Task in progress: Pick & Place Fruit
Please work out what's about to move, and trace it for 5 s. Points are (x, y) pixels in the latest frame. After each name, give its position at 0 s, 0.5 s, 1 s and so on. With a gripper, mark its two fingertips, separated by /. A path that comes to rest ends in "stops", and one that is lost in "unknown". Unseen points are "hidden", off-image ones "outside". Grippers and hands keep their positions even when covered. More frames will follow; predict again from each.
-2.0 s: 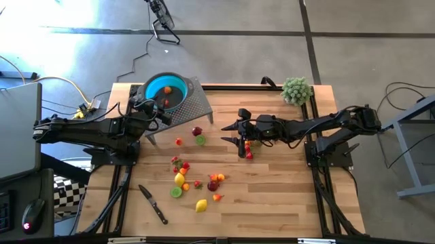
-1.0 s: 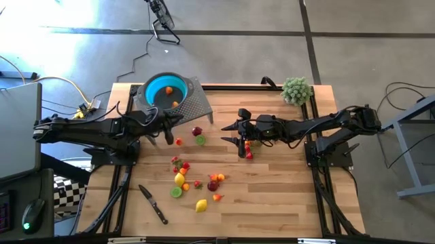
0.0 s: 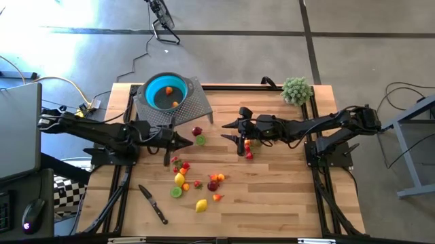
robot's left gripper: (193, 143)/(193, 143) (182, 139)/(182, 139) stops
robot's right gripper: (221, 134)/(222, 127) (226, 135)/(227, 128) (239, 135)/(242, 130) (239, 138)/(242, 133) (238, 136)/(241, 131) (238, 136)/(241, 131) (237, 135)/(239, 132) (238, 134)/(238, 134) (236, 130)/(236, 130) (228, 128)/(228, 128) (223, 124)/(223, 124)

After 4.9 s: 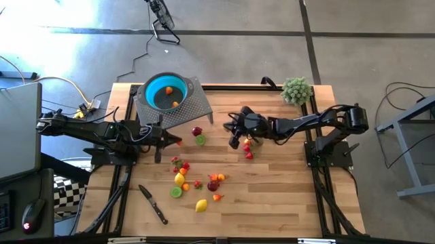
small red strawberry: (226, 129) (222, 125) (219, 123) (215, 121) (211, 119) (209, 124) (209, 126) stops
robot's left gripper: (182, 139)/(182, 139) (182, 131)/(182, 132) (181, 130)/(181, 131) (185, 129)/(185, 130) (183, 118)/(186, 128) (189, 120)/(191, 131) (191, 117)/(193, 128) (193, 116)/(194, 127) (199, 120)/(200, 131) (202, 123)/(203, 134) (205, 123)/(205, 134)
robot's right gripper: (224, 125)/(224, 125) (220, 121)/(220, 121) (217, 119)/(217, 119) (213, 116)/(213, 116) (210, 116)/(210, 116) (208, 123)/(208, 123) stops

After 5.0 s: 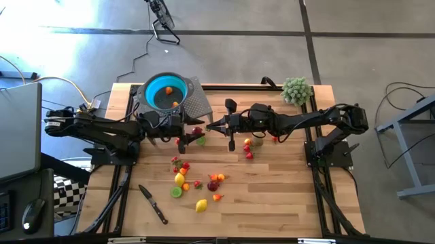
robot's left gripper: (205, 123)/(205, 134) (208, 126)/(208, 137) (209, 128)/(207, 139) (215, 131)/(214, 142) (216, 131)/(215, 142) (216, 133)/(215, 141) (216, 134)/(215, 139) (216, 134)/(215, 139) (216, 134)/(215, 139) (216, 130)/(215, 140) (216, 131)/(215, 140)

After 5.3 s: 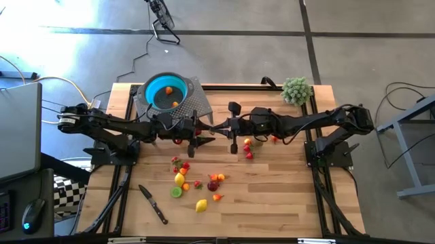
robot's left gripper: (216, 130)/(215, 139) (216, 130)/(215, 139) (216, 131)/(216, 138) (216, 132)/(216, 137) (216, 132)/(216, 137) (216, 131)/(216, 137) (216, 130)/(215, 138) (216, 132)/(215, 140) (216, 136)/(214, 145) stops
robot's right gripper: (211, 128)/(211, 128) (211, 129)/(211, 129) (211, 129)/(211, 129) (211, 129)/(211, 129) (211, 129)/(211, 129) (211, 129)/(211, 129) (211, 129)/(211, 129) (211, 132)/(211, 132) (211, 134)/(211, 134) (211, 137)/(211, 137) (212, 138)/(212, 138)

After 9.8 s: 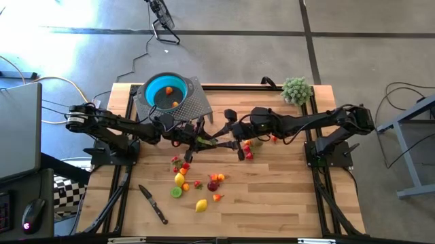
small red strawberry: (213, 142) hidden hidden hidden hidden hidden hidden (171, 102) hidden (171, 102) (171, 102)
robot's left gripper: (218, 142)/(216, 147) (214, 129)/(213, 133) (203, 104)/(204, 108) (175, 86)/(178, 90) (166, 91)/(170, 93) (164, 89)/(170, 93) (172, 87)/(176, 90) (182, 85)/(183, 86) (195, 105)/(195, 105) (193, 129)/(193, 129) (186, 138)/(186, 139)
robot's right gripper: (214, 145)/(212, 138) (232, 148)/(229, 137) (232, 147)/(228, 136) (232, 146)/(228, 136) (230, 147)/(227, 136) (225, 149)/(222, 139) stops

